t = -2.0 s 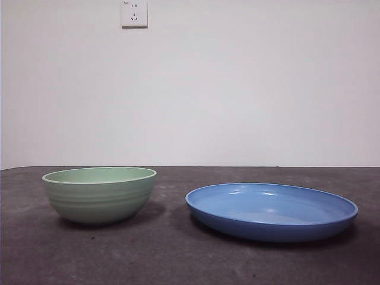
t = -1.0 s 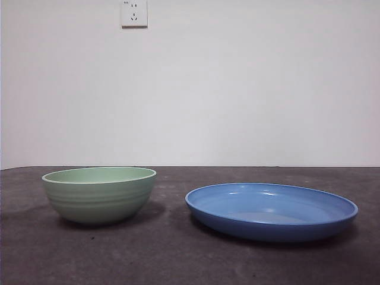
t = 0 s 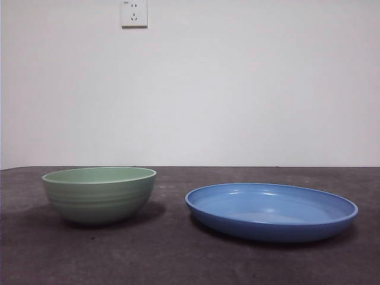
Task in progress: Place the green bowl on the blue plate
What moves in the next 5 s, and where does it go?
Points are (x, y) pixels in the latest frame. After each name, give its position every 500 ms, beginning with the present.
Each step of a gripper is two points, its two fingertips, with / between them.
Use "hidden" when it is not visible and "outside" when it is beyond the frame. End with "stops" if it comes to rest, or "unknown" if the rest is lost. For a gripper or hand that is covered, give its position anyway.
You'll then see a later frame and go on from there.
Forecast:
green bowl: (99, 195) (99, 195) (99, 195) (99, 195) (99, 195) (99, 195) (99, 195) (104, 185) (153, 128) (228, 135) (265, 185)
left gripper: outside outside outside outside (3, 100)/(20, 67) (24, 166)/(84, 131) (49, 196)/(95, 174) (63, 191)/(71, 187) (111, 134)/(118, 131) (184, 142)/(189, 139) (215, 186)/(220, 184)

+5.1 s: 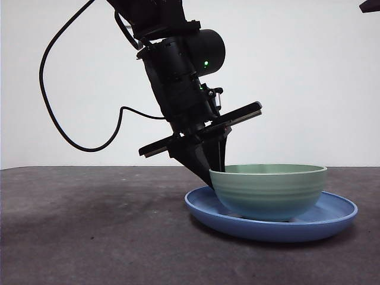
green bowl: (268, 192) (271, 194) (271, 194) (271, 194) (271, 194) (271, 194) (271, 194) (271, 194) (271, 194) (267, 188) (246, 177)
blue plate: (271, 212) (271, 212) (271, 212) (271, 212) (271, 212) (271, 212) (271, 212) (271, 212) (271, 212) (268, 205) (246, 195)
left gripper: (217, 192)/(223, 189) (195, 162)/(256, 143) (146, 64)/(207, 41) (112, 9)/(169, 0) outside outside outside outside outside outside outside
right gripper: outside outside outside outside outside outside (346, 74)/(379, 104) (333, 121)/(379, 152) (322, 174)/(362, 200) (322, 194)/(342, 209) (304, 192)/(309, 196)

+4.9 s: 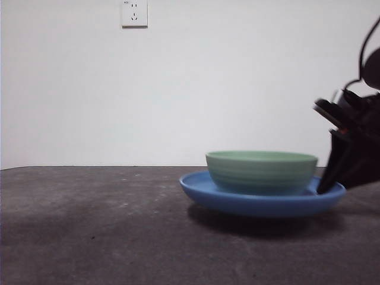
green bowl: (261, 176) (187, 181) (175, 198) stops
blue plate: (262, 193) (186, 205) (172, 220) stops
right gripper: (318, 192)/(324, 197) (250, 192)/(255, 196) (233, 204)/(256, 212) (265, 132)/(306, 153) outside outside outside outside outside outside outside

